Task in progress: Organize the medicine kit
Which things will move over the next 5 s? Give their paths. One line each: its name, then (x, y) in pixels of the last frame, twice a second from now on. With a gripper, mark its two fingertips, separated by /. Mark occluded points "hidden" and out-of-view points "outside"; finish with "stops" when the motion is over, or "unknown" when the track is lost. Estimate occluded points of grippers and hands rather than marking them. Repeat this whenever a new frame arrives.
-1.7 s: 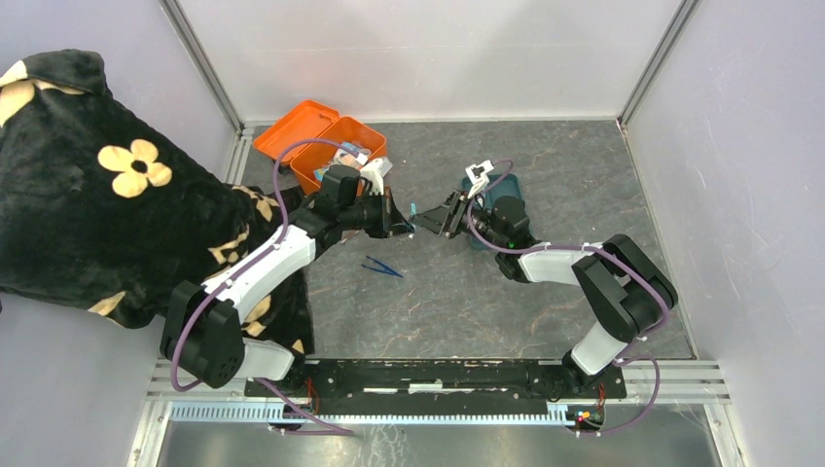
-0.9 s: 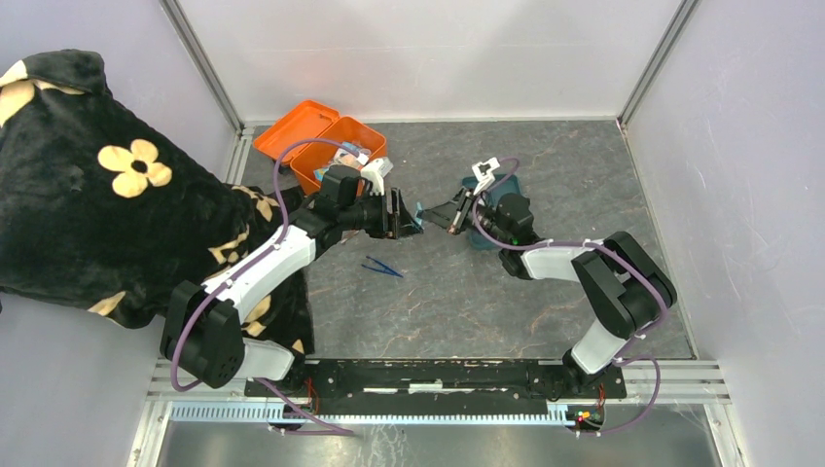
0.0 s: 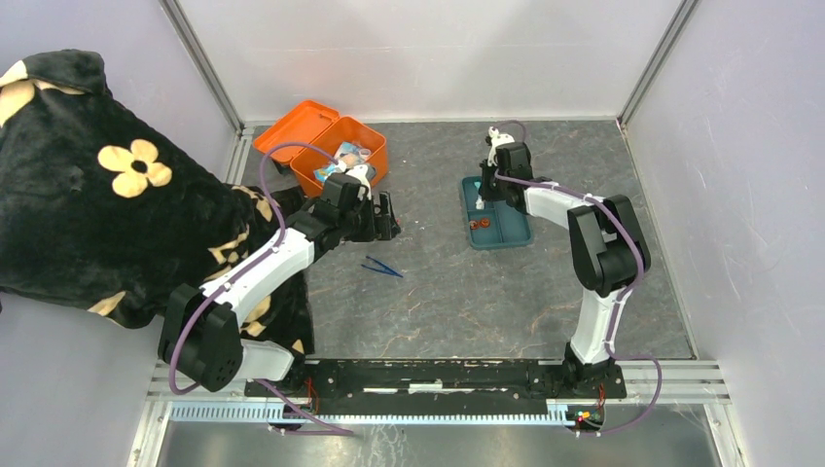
blue tweezers: (382, 267) (382, 267) (382, 267) (382, 267) (382, 267) (382, 267) (382, 266) (421, 233) (476, 186) hidden hidden
robot's left gripper: (370, 230)/(399, 230) (360, 231)/(391, 230) (344, 226)/(377, 224) (332, 186)/(366, 179) (311, 188)/(342, 176) (303, 187)/(335, 175) (302, 188)/(334, 176) (303, 188)/(335, 176) (314, 189)/(345, 179) (326, 195)/(356, 187) (320, 198)/(351, 189)
robot's right gripper: (482, 190)/(482, 190) (476, 185)/(487, 184) (517, 171)/(535, 173) (487, 190)/(506, 185) (397, 256)/(409, 236) (391, 278)/(399, 259) (393, 273)/(394, 271) (418, 256)/(418, 256) (502, 203)/(502, 203) (510, 230)/(510, 230) (509, 224)/(521, 222)

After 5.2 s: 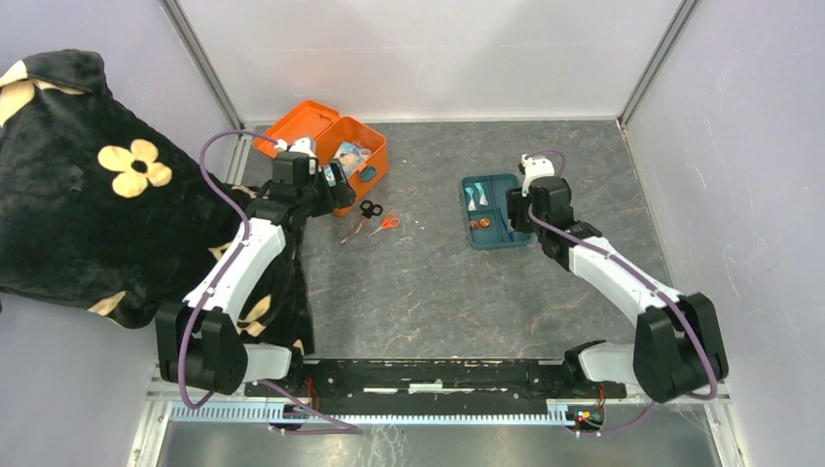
black-handled scissors: (363, 219) hidden hidden (363, 219) hidden hidden hidden (374, 227) (400, 251) (405, 260) (402, 261)
small orange scissors: (385, 224) (385, 224) (385, 224) (385, 224) (385, 224) (386, 224) (386, 224) (390, 231) (392, 267) (389, 279) (387, 280)
robot's left gripper: (324, 203)/(355, 195) (354, 238)/(386, 233) (352, 234)/(384, 226) (348, 235)/(380, 226) (349, 240)/(381, 233) (351, 223)/(383, 221) (358, 217)/(384, 218) (378, 219)/(397, 221) (412, 245)/(430, 249) (391, 226)/(415, 229) (329, 214)/(365, 212)
robot's right gripper: (509, 214)/(529, 211) (507, 220)/(533, 217) (513, 218)/(543, 218) (502, 222)/(530, 219) (496, 225)/(522, 219) (495, 224)/(521, 218) (491, 231)/(516, 223) (490, 230)/(515, 223) (487, 232)/(511, 224) (465, 243)/(485, 234) (402, 240)/(420, 233)

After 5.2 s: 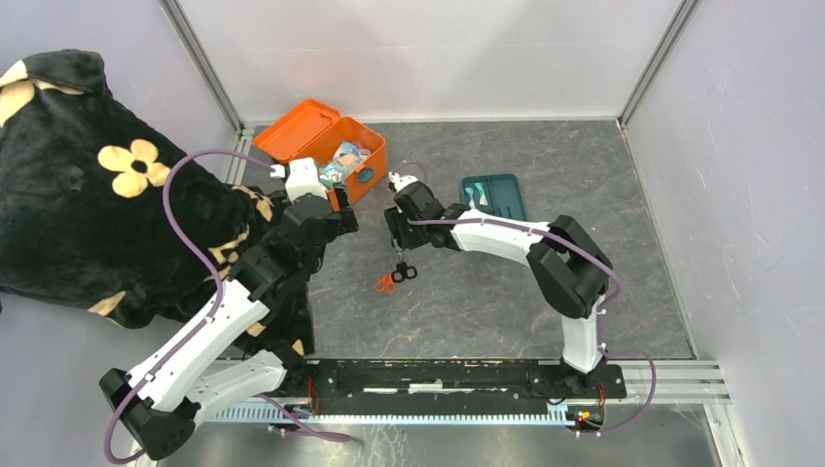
black-handled scissors: (402, 261) (402, 261) (407, 261) (440, 266) (443, 266) (447, 264) (450, 263) (451, 263) (451, 263) (452, 263) (465, 250)
robot's left gripper: (310, 209)/(348, 203) (308, 214)/(346, 207) (309, 212)/(347, 206) (318, 214)/(356, 209) (326, 215)/(363, 211) (327, 215)/(364, 212) (334, 222)/(370, 218) (344, 229)/(379, 225) stops
robot's right gripper: (395, 242)/(410, 237) (389, 245)/(404, 239) (396, 246)/(400, 244) (430, 253)/(436, 250) (432, 258)/(441, 253) (438, 254)/(440, 253) (442, 246)/(442, 246) (438, 245)/(447, 241) (433, 252)/(444, 245) (437, 250)/(438, 249) (444, 232)/(446, 232)

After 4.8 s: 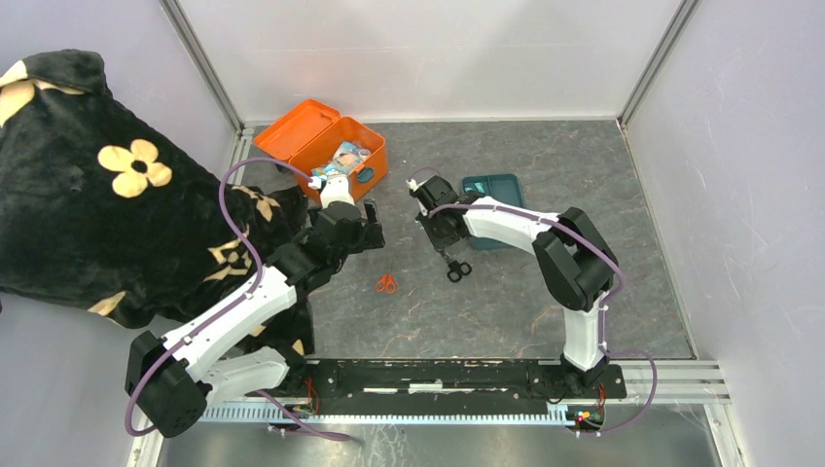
black-handled scissors: (452, 262) (479, 237) (501, 210) (508, 200) (508, 208) (508, 212) hidden hidden hidden hidden hidden
small orange scissors: (387, 280) (387, 280) (387, 280) (387, 280) (387, 280) (387, 280) (387, 280) (387, 281) (387, 282) (401, 280) (416, 276)
robot's left gripper: (344, 230)/(379, 225) (344, 230)/(379, 225) (343, 229)/(378, 225) (342, 230)/(377, 226) (343, 231)/(378, 227) (353, 238)/(387, 236) (371, 261)/(401, 261) (388, 260)/(404, 261) (385, 270)/(403, 273) (402, 270)/(404, 270) (426, 262)/(426, 262)
robot's right gripper: (439, 245)/(440, 245) (459, 221)/(460, 220) (497, 189)/(499, 189) (503, 182)/(505, 182) (503, 197)/(509, 196) (502, 185)/(514, 183) (482, 227)/(493, 225) (474, 234)/(484, 231) (474, 231)/(485, 228) (478, 233)/(488, 230) (478, 236)/(488, 234)

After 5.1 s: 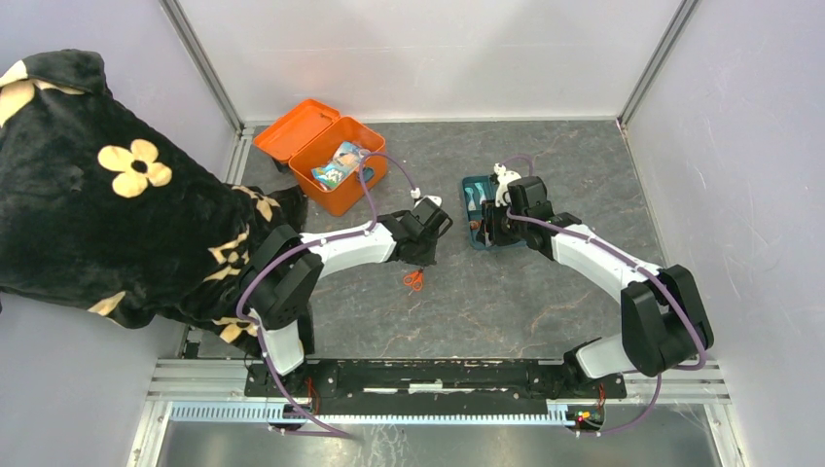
small orange scissors: (416, 276) (416, 277) (420, 279) (428, 283) (429, 284) (429, 284) (429, 284) (436, 284) (441, 277) stops
robot's left gripper: (427, 260)/(427, 260) (415, 241)/(415, 241) (400, 271)/(400, 271) (417, 285)/(417, 285) (408, 263)/(408, 263) (352, 219)/(352, 219) (349, 222)/(349, 222) (350, 223)/(350, 223) (353, 227)/(353, 227) (356, 230)/(356, 230) (358, 231)/(358, 231)
robot's right gripper: (477, 237)/(488, 235) (458, 247)/(469, 246) (454, 250)/(466, 250) (468, 240)/(483, 240) (452, 249)/(468, 246) (419, 267)/(436, 264) (425, 275)/(439, 272) (435, 271)/(435, 271) (450, 252)/(450, 252) (436, 261)/(443, 259) (436, 265)/(444, 263)

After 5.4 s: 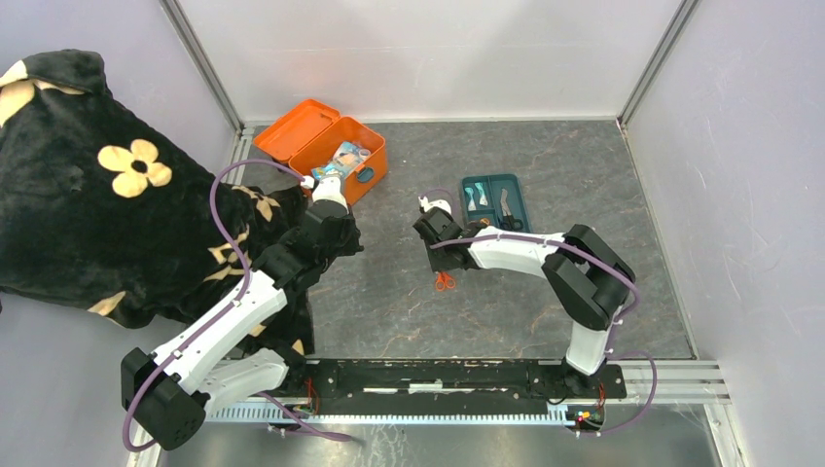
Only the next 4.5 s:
robot's left gripper: (358, 231)/(358, 231) (358, 231)/(358, 231) (357, 231)/(359, 231) (345, 228)/(353, 227) (332, 221)/(354, 217) (314, 218)/(352, 209) (306, 216)/(344, 205) (309, 218)/(346, 208) stops
robot's right gripper: (440, 263)/(440, 263) (441, 252)/(441, 252) (447, 245)/(447, 245) (453, 233)/(465, 230) (474, 220)/(509, 213) (489, 221)/(525, 215) (488, 224)/(524, 219) (473, 233)/(505, 228) (431, 263)/(453, 253) (434, 271)/(450, 263)

